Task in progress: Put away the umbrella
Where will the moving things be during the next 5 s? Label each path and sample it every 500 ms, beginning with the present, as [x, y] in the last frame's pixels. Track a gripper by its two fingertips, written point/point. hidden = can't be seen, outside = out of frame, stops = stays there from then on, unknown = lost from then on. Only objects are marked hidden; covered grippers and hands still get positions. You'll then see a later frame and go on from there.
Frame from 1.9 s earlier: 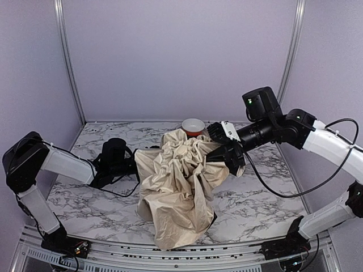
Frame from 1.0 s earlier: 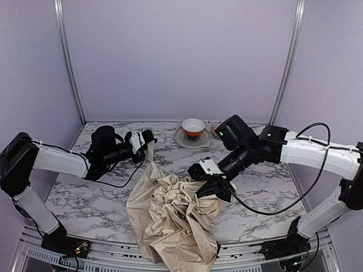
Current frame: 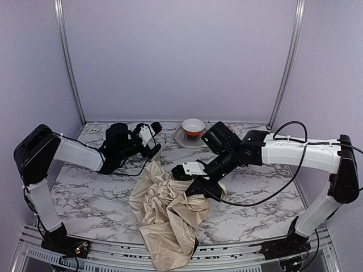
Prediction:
beige folding umbrella: [170, 210] [169, 201] [173, 198] [174, 202] [181, 207] [164, 202] [149, 203] [145, 205] [145, 205] [146, 206] [159, 202]
robot's left gripper: [154, 127]/[164, 142] [129, 128]/[145, 141] [114, 126]/[132, 140] [103, 124]/[121, 137] [86, 126]/[105, 134] [134, 154]/[143, 181] [138, 168]/[146, 195] [133, 173]/[142, 195] [133, 178]/[141, 198] [128, 158]/[139, 180] [157, 189]/[155, 219]
robot's right gripper: [185, 195]/[184, 194] [185, 185]/[184, 183] [190, 182]/[189, 181] [191, 188]/[191, 187] [200, 182]/[199, 180] [176, 183]/[175, 177] [174, 166]/[179, 149] [179, 178]/[181, 164] [164, 212]/[162, 195] [165, 209]/[164, 199] [182, 202]/[182, 194]

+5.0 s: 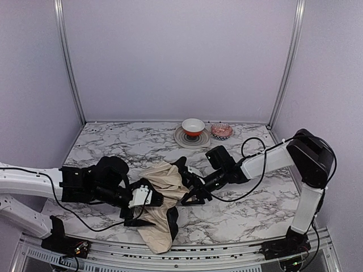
beige folding umbrella: [160, 202] [163, 201] [164, 205] [164, 203] [164, 206] [166, 206] [166, 205] [168, 203] [168, 202] stops
robot's left gripper: [158, 194]/[154, 223] [163, 208]/[163, 208] [163, 177]/[163, 177] [160, 177]/[160, 177] [162, 184]/[162, 184] [148, 160]/[159, 183] [169, 198]/[170, 211] [156, 189]/[159, 212] [158, 198]/[159, 210] [156, 204]/[156, 204] [155, 203]/[155, 203]
robot's right gripper: [182, 203]/[182, 195] [185, 209]/[184, 202] [188, 225]/[183, 214] [190, 196]/[191, 178] [165, 184]/[165, 178] [167, 180]/[167, 180] [166, 182]/[166, 182] [184, 163]/[194, 151] [189, 214]/[192, 207] [185, 213]/[185, 213] [191, 212]/[191, 211]

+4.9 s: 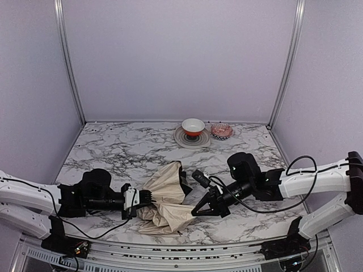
robot's left gripper: [154, 202]/[154, 202] [157, 207]/[157, 207] [151, 190]/[153, 213] [154, 174]/[161, 198] [161, 181]/[161, 181] [164, 176]/[164, 176] [158, 182]/[158, 182] [161, 185]/[161, 185] [161, 186]/[161, 186] [161, 184]/[161, 184] [145, 151]/[157, 156]
robot's right gripper: [193, 213]/[193, 213] [175, 196]/[175, 196] [165, 179]/[165, 179] [167, 171]/[167, 171] [176, 166]/[181, 159] [173, 191]/[174, 190] [171, 195]/[172, 195] [187, 178]/[190, 175] [162, 219]/[163, 192] [163, 211]/[163, 195] [165, 213]/[165, 204]

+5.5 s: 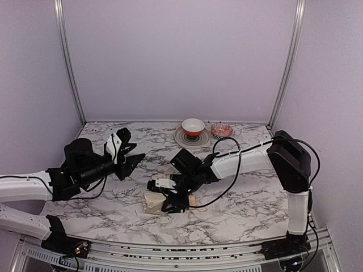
beige folding umbrella: [169, 197] [170, 201] [171, 203] [175, 202] [180, 198] [181, 194] [181, 189] [181, 184] [183, 175] [184, 167] [187, 154]
robot's left gripper: [135, 145]/[144, 154] [157, 200]/[157, 226] [161, 209]/[161, 219] [165, 208]/[165, 216] [167, 206]/[167, 212] [166, 208]/[167, 214] [164, 208]/[164, 214] [147, 173]/[153, 192] [153, 170]/[159, 189] [165, 181]/[165, 181] [185, 186]/[185, 186]
robot's right gripper: [164, 213]/[164, 207] [165, 221]/[164, 216] [168, 219]/[166, 213] [190, 186]/[193, 176] [190, 226]/[189, 201] [182, 218]/[181, 192] [179, 207]/[179, 200] [187, 191]/[189, 184] [190, 169]/[192, 161] [191, 168]/[194, 161] [199, 151]/[203, 146]

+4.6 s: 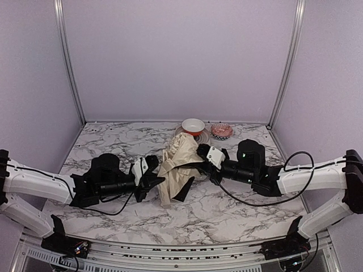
beige folding umbrella: [184, 164] [188, 151] [191, 140] [190, 144] [189, 144] [190, 146] [192, 157] [178, 181] [169, 199] [166, 212] [161, 213]
robot's left gripper: [164, 179]/[164, 179] [187, 187]/[187, 187] [174, 191]/[180, 214] [172, 184]/[175, 203] [186, 174]/[191, 194] [192, 199]/[192, 199] [171, 185]/[171, 185] [176, 175]/[176, 175] [171, 176]/[171, 176] [168, 190]/[168, 190] [159, 150]/[164, 166]
robot's right gripper: [194, 163]/[197, 157] [201, 150]/[205, 145] [201, 140]/[205, 133] [200, 145]/[202, 137] [199, 146]/[201, 138] [199, 148]/[201, 140] [205, 156]/[206, 148] [193, 195]/[191, 186] [177, 217]/[176, 209] [176, 227]/[174, 220] [171, 228]/[169, 222]

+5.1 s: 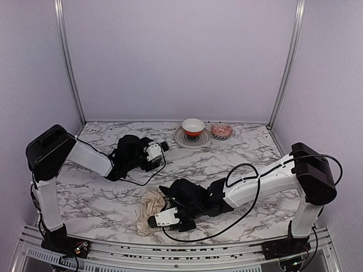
beige folding umbrella: [160, 213] [161, 212] [161, 212] [165, 209] [174, 206] [183, 204] [186, 203] [184, 201] [177, 202] [173, 204] [174, 205]
robot's left gripper: [152, 141]/[160, 158] [143, 153]/[151, 166] [153, 215]/[155, 238] [156, 215]/[156, 223] [168, 215]/[168, 221] [176, 209]/[176, 215] [176, 210]/[175, 215] [174, 208]/[174, 213] [150, 192]/[152, 212] [157, 202]/[155, 224] [165, 204]/[163, 215]
robot's right gripper: [170, 228]/[168, 222] [168, 228]/[166, 222] [168, 227]/[167, 222] [172, 226]/[170, 221] [188, 218]/[187, 206] [201, 215]/[200, 198] [194, 221]/[191, 197] [190, 211]/[189, 203] [184, 214]/[183, 207] [178, 215]/[177, 209] [180, 215]/[179, 211]

